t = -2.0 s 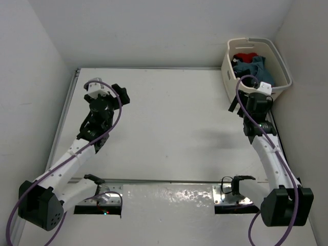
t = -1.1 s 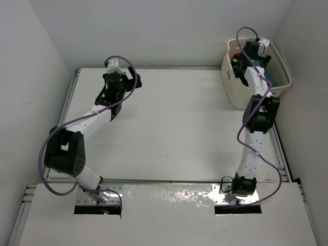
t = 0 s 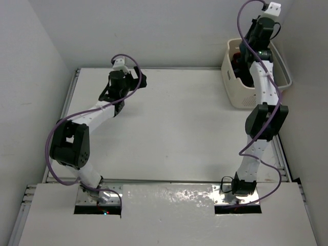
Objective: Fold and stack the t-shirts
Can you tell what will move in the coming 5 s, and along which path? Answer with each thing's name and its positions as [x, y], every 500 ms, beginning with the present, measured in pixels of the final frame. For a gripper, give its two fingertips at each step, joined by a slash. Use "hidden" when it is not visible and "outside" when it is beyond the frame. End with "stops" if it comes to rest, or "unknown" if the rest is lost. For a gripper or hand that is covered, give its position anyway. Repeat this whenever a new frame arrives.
teal t-shirt: [252, 57] [236, 33] [179, 55] [157, 119] [161, 120] [162, 119] [162, 119] [162, 119] [162, 119] [163, 118] [167, 109]
robot's left gripper: [129, 79]/[145, 76] [126, 77]/[143, 74] [119, 77]/[136, 75] [104, 93]/[121, 85] [103, 137]/[118, 125] [113, 156]/[124, 145] [116, 155]/[124, 147] [113, 161]/[124, 151] [113, 163]/[123, 155] [118, 156]/[120, 155] [115, 121]/[115, 120]
robot's right gripper: [257, 28]/[257, 28] outside outside [208, 57]/[222, 59] [156, 117]/[165, 102] [139, 146]/[143, 131] [136, 146]/[138, 135] [135, 138]/[135, 138] [142, 121]/[142, 120] [174, 108]/[175, 108] [221, 94]/[221, 94]

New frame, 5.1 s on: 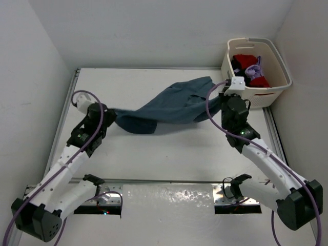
teal t-shirt: [168, 107] [169, 91] [167, 105] [164, 127] [165, 122] [164, 120] [163, 123] [162, 126] stops
robot's left gripper: [113, 111]/[113, 110] [88, 57]/[88, 56] [28, 50]/[29, 50] [93, 51]/[93, 50] [118, 85]/[119, 85] [115, 76]/[116, 76] [116, 86]/[116, 86] [110, 85]/[110, 84] [108, 95]/[109, 94] [100, 109]/[111, 101] [105, 92]/[119, 83]
robot's right gripper: [226, 90]/[227, 90] [272, 55]/[273, 55] outside [232, 8]/[233, 7] [201, 66]/[202, 65] [200, 68]/[201, 67] [212, 81]/[212, 81] [217, 95]/[217, 95] [214, 107]/[215, 106] [208, 122]/[220, 119] [191, 110]/[206, 106]

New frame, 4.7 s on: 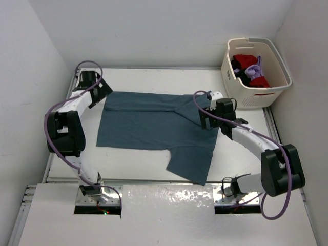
robot's left gripper: [96, 103]/[110, 93] [113, 99]/[127, 91] [114, 103]/[127, 95] [113, 103]/[127, 95] [113, 103]/[126, 95] [112, 103]/[126, 95] stops
robot's right gripper: [202, 121]/[218, 117] [183, 103]/[197, 100] [185, 103]/[190, 102] [187, 107]/[188, 107] [181, 124]/[186, 124] [171, 117]/[188, 115] [182, 117]/[198, 115] [179, 129]/[194, 126] [177, 130]/[192, 121] [177, 129]/[184, 123] [180, 127]/[181, 126]

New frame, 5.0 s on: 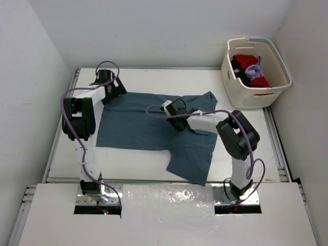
teal t-shirt: [162, 128] [162, 128] [162, 128] [162, 128] [163, 122] [164, 116] [165, 111] stops
robot's left gripper: [110, 101]/[124, 93] [110, 101]/[124, 93] [110, 102]/[124, 94] [109, 104]/[122, 95] [109, 94]/[120, 84] [96, 94]/[109, 82] [97, 144]/[108, 131] [100, 138]/[107, 129] [104, 132]/[105, 131] stops
robot's right gripper: [180, 127]/[181, 126] [175, 125]/[176, 124] [174, 122]/[188, 116] [186, 104]/[201, 105] [185, 87]/[199, 88] [193, 97]/[209, 95] [201, 122]/[218, 122] [200, 126]/[217, 125] [196, 144]/[213, 141] [198, 161]/[212, 156] [204, 154]/[204, 154]

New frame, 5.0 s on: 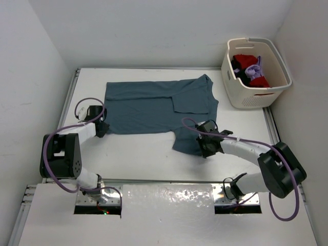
teal t-shirt: [165, 111] [162, 106] [162, 102] [161, 98] [160, 96] [160, 96] [160, 96] [160, 96] [158, 95] [157, 97] [155, 99]
robot's left gripper: [105, 132]/[105, 131] [105, 119]/[105, 118] [105, 106]/[105, 106] [104, 102]/[104, 102] [103, 101]/[103, 101] [96, 100]/[106, 87] [97, 102]/[109, 89] [99, 104]/[111, 92] [99, 103]/[111, 91] [104, 92]/[118, 83] [117, 98]/[131, 92]
robot's right gripper: [204, 155]/[204, 155] [203, 115]/[203, 115] [206, 87]/[207, 87] [203, 75]/[203, 75] [203, 75]/[204, 75] [193, 81]/[208, 80] [181, 91]/[196, 91] [177, 92]/[191, 93] [165, 77]/[179, 77] [173, 84]/[188, 84] [183, 98]/[198, 98]

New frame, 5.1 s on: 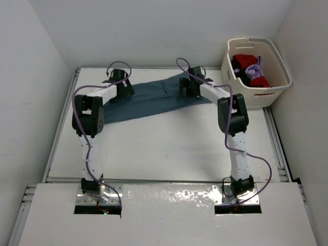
teal t-shirt: [155, 99] [155, 112] [158, 121] [160, 122] [160, 122] [160, 123] [160, 124] [160, 124] [160, 120] [159, 111] [159, 106]
robot's left gripper: [116, 102]/[131, 96] [133, 138]/[149, 132] [158, 161]/[175, 156] [152, 146]/[171, 143] [126, 151]/[143, 144] [139, 169]/[150, 165] [140, 176]/[148, 173] [143, 178]/[144, 178] [143, 173]/[144, 172] [144, 143]/[145, 143] [143, 117]/[143, 117]
robot's right gripper: [182, 96]/[198, 96] [171, 83]/[185, 84] [157, 80]/[170, 81] [161, 83]/[176, 81] [187, 119]/[203, 118] [180, 163]/[194, 158] [177, 166]/[189, 162] [181, 171]/[187, 170] [184, 169]/[184, 168] [178, 140]/[178, 139] [176, 114]/[177, 113]

